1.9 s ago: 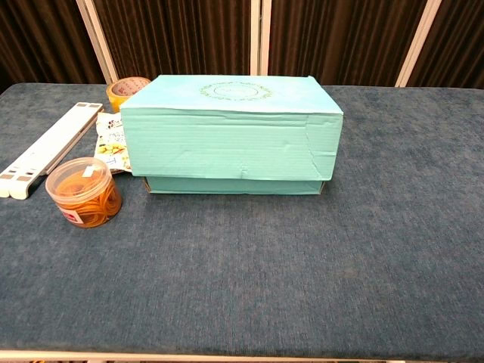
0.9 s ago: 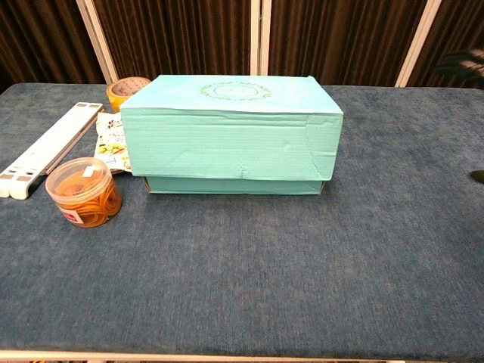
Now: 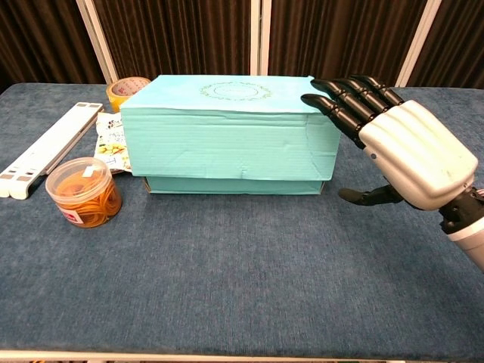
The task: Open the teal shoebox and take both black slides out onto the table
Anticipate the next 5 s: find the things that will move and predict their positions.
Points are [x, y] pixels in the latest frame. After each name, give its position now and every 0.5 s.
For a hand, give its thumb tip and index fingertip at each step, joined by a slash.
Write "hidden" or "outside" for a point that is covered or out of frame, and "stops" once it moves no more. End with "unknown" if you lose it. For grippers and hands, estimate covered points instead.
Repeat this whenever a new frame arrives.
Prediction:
teal shoebox: [233, 134] [233, 134] [233, 134] [232, 133] [230, 127] [231, 113] [231, 97] [235, 95] stops
five-fingered robot hand: [340, 194]/[302, 98] [323, 185]/[284, 95] [322, 184]/[278, 99] [321, 177]/[276, 93] [316, 154]/[275, 59] [309, 116]/[272, 18] [288, 66]/[257, 0] [271, 2]/[246, 0] outside outside outside

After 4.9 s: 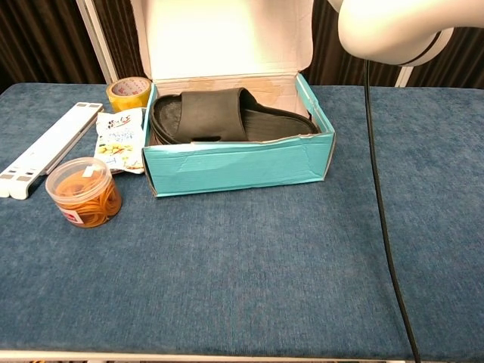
teal shoebox: [235, 96] [234, 108] [234, 117] stops
black slide sandal: [233, 121] [233, 119] [232, 117] [232, 117] [232, 118] [234, 121] [237, 120] [236, 106] [249, 66] [327, 38] [435, 51]
five-fingered robot hand: outside outside [241, 33]/[221, 2] [236, 91]/[216, 25] [219, 130]/[198, 72] [215, 134]/[199, 85] [215, 127]/[202, 85] [214, 109]/[202, 66] [226, 57]/[215, 23] [304, 19]/[294, 0] [404, 34]/[402, 0]

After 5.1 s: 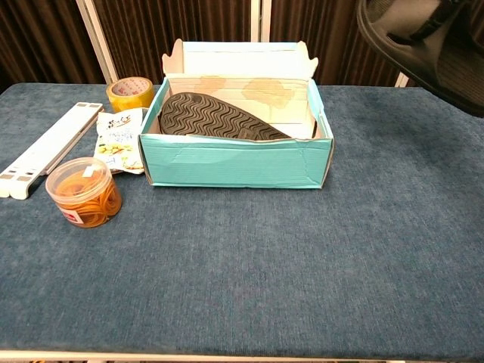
black slide sandal: [445, 54] [463, 89] [426, 116] [417, 128] stops
black slide sandal: [229, 129] [229, 129] [229, 129] [229, 129] [229, 129] [229, 129] [229, 129] [230, 129] [230, 130] [239, 117] [230, 91]
five-fingered robot hand: [413, 38]/[412, 0] [426, 73]/[433, 32] [427, 95]/[428, 42] [413, 82]/[409, 23] [302, 78]/[280, 4] [248, 126]/[230, 62] [225, 144]/[206, 87] [224, 148]/[207, 98] [222, 147]/[209, 93] [226, 139]/[216, 76] [214, 113]/[209, 40]

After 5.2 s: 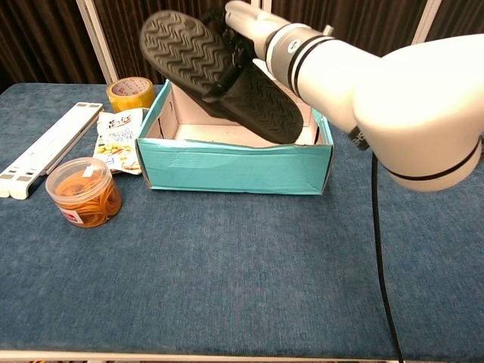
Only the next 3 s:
black slide sandal: [222, 77] [238, 11] [402, 40] [450, 105] [433, 130] [431, 157] [431, 159]
five-fingered robot hand: [206, 98]/[203, 20] [213, 17]/[212, 0] [379, 69]/[372, 0] [440, 131]/[426, 54] [432, 153]/[410, 80] [442, 120]/[426, 34] outside

